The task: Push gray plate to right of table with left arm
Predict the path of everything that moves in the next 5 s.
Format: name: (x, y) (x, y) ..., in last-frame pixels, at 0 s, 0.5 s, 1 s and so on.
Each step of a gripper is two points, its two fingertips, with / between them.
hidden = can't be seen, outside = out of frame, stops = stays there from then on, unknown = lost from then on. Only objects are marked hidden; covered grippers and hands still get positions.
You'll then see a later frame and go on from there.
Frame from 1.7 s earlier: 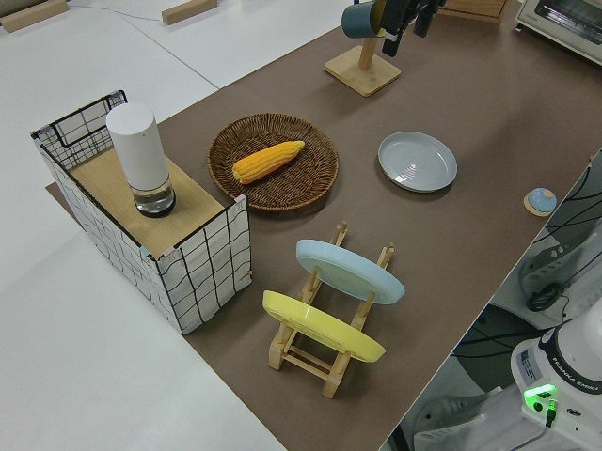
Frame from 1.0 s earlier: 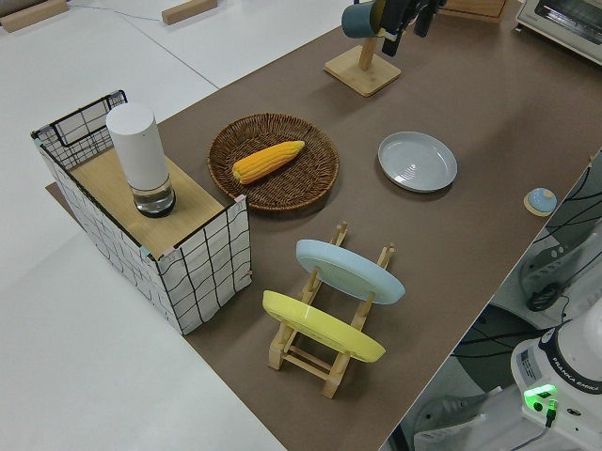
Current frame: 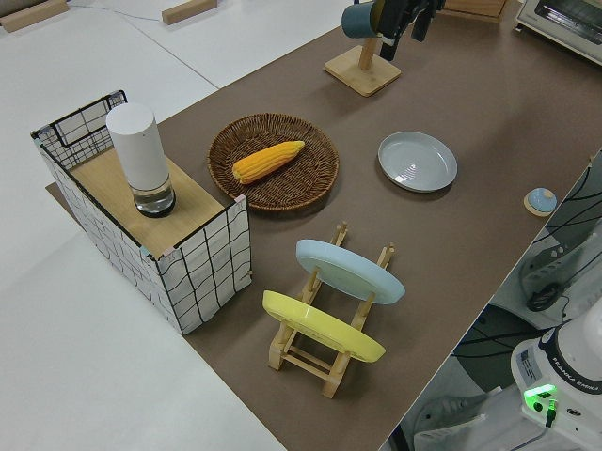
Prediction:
gray plate: (418, 162) (418, 162) (418, 162) (418, 162) (418, 162) (417, 163) (417, 164) (418, 164) (421, 160) (424, 157) (433, 150)
robot's left gripper: (416, 40)/(387, 58) (391, 81)/(365, 101) (390, 117)/(367, 141) (392, 141)/(372, 165) (401, 157)/(383, 183) (411, 171)/(394, 197) (411, 183)/(399, 202) (404, 191)/(403, 192) (404, 191)/(403, 191) (410, 183)/(410, 184) (420, 175)/(419, 176)

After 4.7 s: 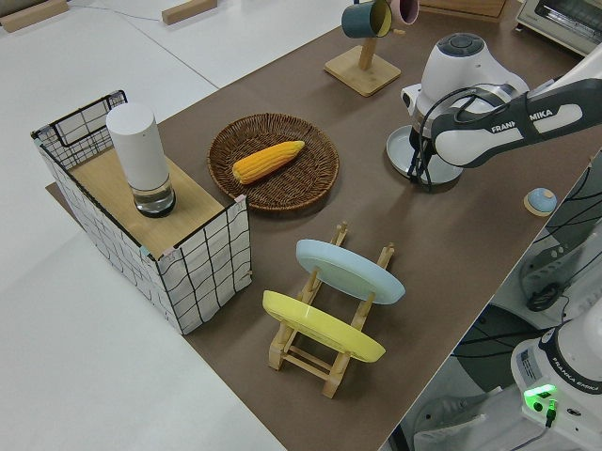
gray plate: (425, 155) (439, 145) (453, 135) (466, 126) (477, 117) (488, 108) (496, 103) (501, 99) stops
robot's left gripper: (414, 180)/(413, 181) (426, 170)/(426, 171) (441, 159)/(441, 159) (454, 150)/(454, 150) (468, 140)/(467, 141) (474, 129)/(474, 130) (485, 121)/(485, 122) (492, 118)/(491, 119) (498, 113)/(492, 124) (503, 101)/(492, 126) (491, 88)/(481, 116)

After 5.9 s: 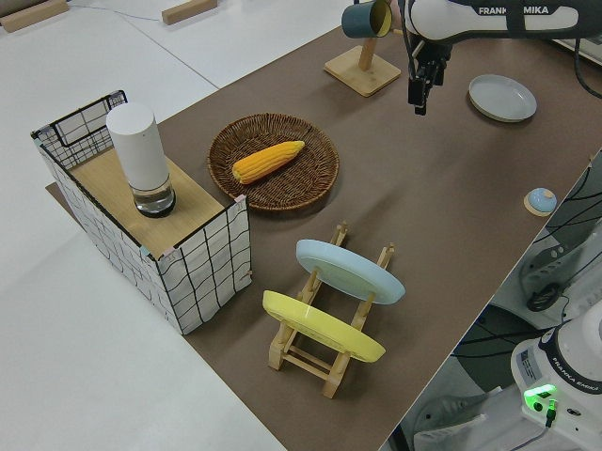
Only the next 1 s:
robot's left gripper: (435, 87)/(419, 114) (423, 69)/(403, 91) (420, 34)/(401, 56)

